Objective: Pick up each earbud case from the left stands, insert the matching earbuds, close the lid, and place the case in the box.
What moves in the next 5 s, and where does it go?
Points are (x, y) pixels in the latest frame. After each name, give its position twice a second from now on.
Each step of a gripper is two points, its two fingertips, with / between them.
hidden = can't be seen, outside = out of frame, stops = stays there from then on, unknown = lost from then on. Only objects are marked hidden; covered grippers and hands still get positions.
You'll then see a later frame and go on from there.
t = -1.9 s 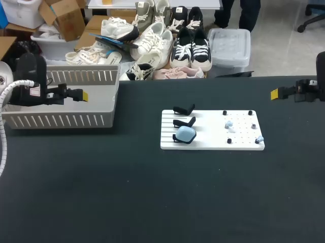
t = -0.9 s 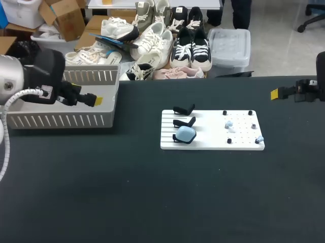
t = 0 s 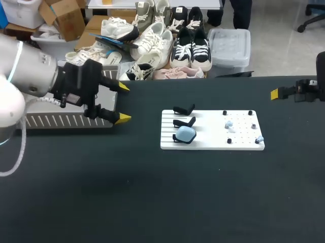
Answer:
robot's left gripper: (127, 92)/(128, 118) (144, 100)/(144, 122) (157, 112)/(159, 136) (170, 118)/(171, 141) (176, 122)/(178, 144) (181, 125)/(183, 146) (181, 125)/(184, 146) (181, 128)/(183, 144) (182, 129)/(184, 143) (183, 131)/(184, 141) (183, 132)/(184, 139)

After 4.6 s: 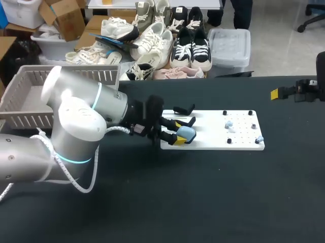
light blue earbud case: (186, 134) (186, 133) (186, 133) (186, 124) (188, 118) (196, 112) (201, 110) (206, 109) (210, 108) (213, 110) (213, 111)
robot's left gripper: (183, 131)/(184, 141) (183, 132)/(184, 139) (183, 132)/(184, 138) (182, 123)/(183, 129) (185, 117)/(186, 123) (193, 111)/(194, 118) (198, 110)/(199, 116) (202, 107)/(204, 113) (207, 107)/(208, 114) (210, 109)/(211, 115) (210, 111)/(211, 118)
robot's right gripper: (273, 96)/(295, 98) (273, 96)/(295, 98) (273, 96)/(295, 98) (273, 96)/(295, 98) (273, 96)/(295, 98) (266, 100)/(288, 100) (243, 110)/(264, 107) (226, 116)/(245, 112) (220, 116)/(237, 112) stops

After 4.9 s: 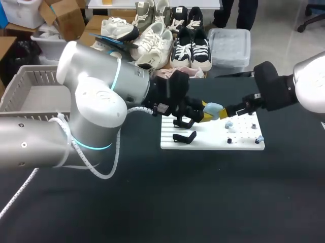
light blue earbud case: (213, 111) (212, 110) (210, 104) (209, 96) (211, 97) (212, 98) (208, 102) (208, 105) stops
robot's left gripper: (210, 111)/(211, 118) (210, 114)/(210, 121) (205, 105)/(207, 112) (206, 95)/(207, 102) (209, 98)/(210, 105) (211, 99)/(212, 106) (206, 104)/(208, 111) (206, 107)/(207, 114) stops
robot's right gripper: (221, 115)/(237, 112) (225, 111)/(242, 107) (239, 113)/(257, 110) (246, 116)/(266, 114) (253, 118)/(274, 116) (254, 118)/(276, 116) (254, 119)/(276, 117) (254, 119)/(275, 118) (259, 123)/(280, 117) (263, 138)/(281, 124) (257, 141)/(278, 127)

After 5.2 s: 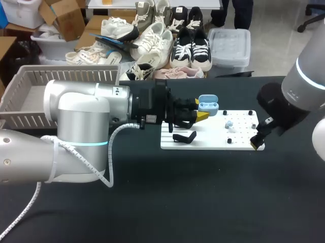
robot's right gripper: (255, 146)/(277, 132) (256, 149)/(279, 135) (251, 148)/(275, 135) (252, 147)/(273, 136) (255, 146)/(272, 136) (257, 146)/(270, 138) (258, 144)/(269, 138) (258, 143)/(268, 138) (258, 143)/(266, 138) (259, 142)/(265, 139) (260, 142)/(264, 140)

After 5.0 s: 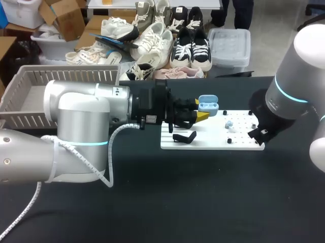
light blue earbud: hidden hidden hidden hidden hidden (274, 135) (273, 132) (271, 128) (258, 116) (242, 102) (227, 93)
robot's right gripper: (260, 142)/(264, 140) (260, 139)/(264, 137) (260, 137)/(264, 135) (261, 137)/(265, 135) (264, 138)/(268, 136) (271, 138)/(276, 137) (273, 136)/(278, 137) (269, 130)/(275, 132) (257, 118)/(263, 120) (238, 103)/(244, 105) (225, 94)/(230, 96)

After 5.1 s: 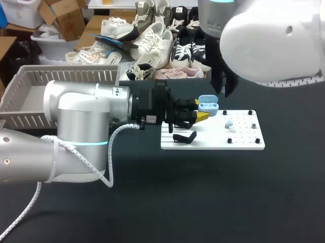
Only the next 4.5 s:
light blue earbud: (223, 91) (217, 95) (213, 97) (212, 100) stops
robot's right gripper: (222, 93)/(228, 95) (216, 97)/(221, 99) (212, 99)/(218, 101) (211, 101)/(217, 103) stops

